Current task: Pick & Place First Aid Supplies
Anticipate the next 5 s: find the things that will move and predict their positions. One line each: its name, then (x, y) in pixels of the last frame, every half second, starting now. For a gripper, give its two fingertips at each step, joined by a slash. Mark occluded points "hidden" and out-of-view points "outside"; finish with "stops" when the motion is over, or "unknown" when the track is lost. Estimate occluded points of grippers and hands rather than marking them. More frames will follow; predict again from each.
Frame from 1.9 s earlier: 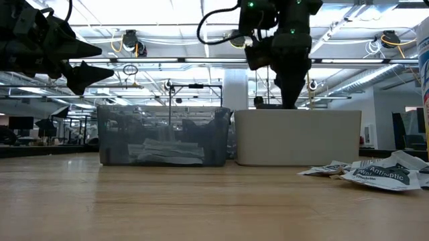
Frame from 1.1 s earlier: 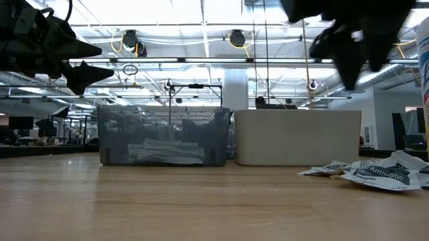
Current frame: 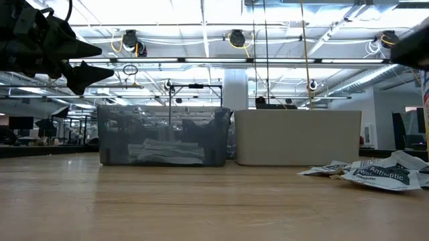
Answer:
white antiseptic wipe packet: hidden hidden hidden hidden (400, 41) (305, 80) hidden hidden hidden hidden hidden
robot's right gripper: outside outside outside outside outside (300, 65)/(300, 65) (276, 92)/(276, 92) (270, 131)/(270, 131) (270, 137)/(270, 137) (275, 116)/(276, 119) (281, 98)/(284, 104)

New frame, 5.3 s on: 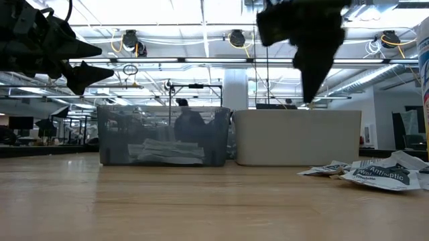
white antiseptic wipe packet: (425, 178) (425, 178) (425, 178) (425, 178) (426, 180) hidden hidden hidden (315, 91) (294, 104) hidden
robot's right gripper: (300, 79)/(301, 89) (406, 33)/(380, 57) outside/(423, 76) outside outside outside outside outside (300, 63)/(300, 63) (274, 86)/(274, 86) (281, 112)/(281, 112)

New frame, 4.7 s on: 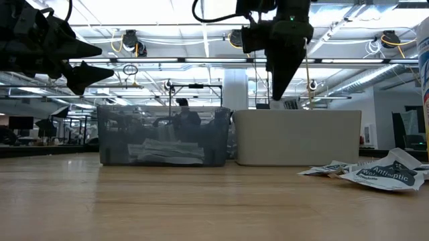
white antiseptic wipe packet: (384, 175) (384, 175) (384, 175) (384, 175) (384, 175) (384, 175) (384, 175) (384, 175) (382, 177) (381, 178) (367, 151)
robot's right gripper: (272, 91)/(272, 91) (286, 120)/(286, 120) (284, 113)/(282, 115) (279, 90)/(277, 96) (280, 69)/(279, 80) (321, 31)/(308, 54) (364, 6)/(332, 42) (407, 77)/(353, 98) (402, 140)/(354, 145) (389, 149)/(374, 150) (388, 139)/(384, 139)

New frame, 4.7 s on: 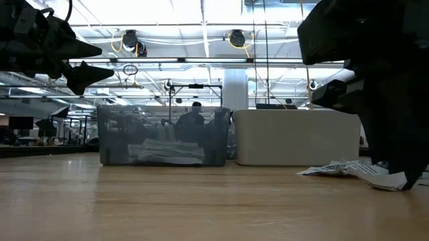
white antiseptic wipe packet: (381, 178) (358, 132) (335, 86) (296, 95) hidden hidden hidden hidden hidden hidden hidden
robot's right gripper: (383, 149)/(381, 150) (370, 95)/(367, 97) (341, 51)/(338, 53) (285, 88)/(285, 88) (265, 103)/(265, 104) (269, 127)/(268, 128) (269, 126)/(268, 129) (278, 96)/(277, 103) (294, 79)/(290, 90) (354, 45)/(336, 67) (389, 88)/(359, 103)

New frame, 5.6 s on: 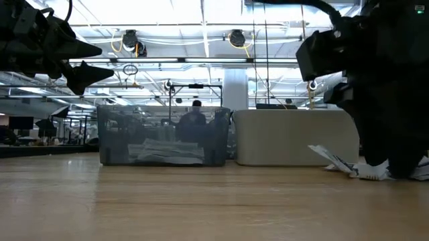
white antiseptic wipe packet: (379, 171) (351, 142) (323, 114) (298, 105) hidden hidden hidden hidden hidden hidden hidden
white antiseptic wipe packet: (333, 160) (331, 164) (329, 169) (327, 171) (327, 171) (327, 171) (327, 171) (327, 171) (331, 156) (336, 137) (340, 118)
robot's right gripper: (389, 146)/(370, 146) (364, 97)/(363, 97) (328, 63)/(328, 63) (290, 90)/(290, 91) (282, 120)/(282, 120) (279, 112)/(279, 117) (292, 77)/(287, 87) (340, 63)/(316, 78) (353, 133)/(325, 136) (357, 154)/(337, 154) (342, 98)/(342, 98)

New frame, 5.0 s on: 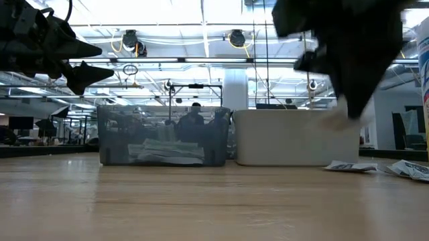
white antiseptic wipe packet: (340, 118) (316, 98) (296, 82) hidden hidden hidden hidden hidden hidden hidden hidden
robot's right gripper: (342, 98)/(342, 98) (330, 44)/(330, 44) (292, 76)/(292, 76) (283, 89)/(283, 89) (292, 127)/(292, 127) (290, 127)/(290, 129) (299, 99)/(299, 105) (326, 68)/(315, 80) outside/(391, 52) outside/(407, 82) outside/(418, 125)

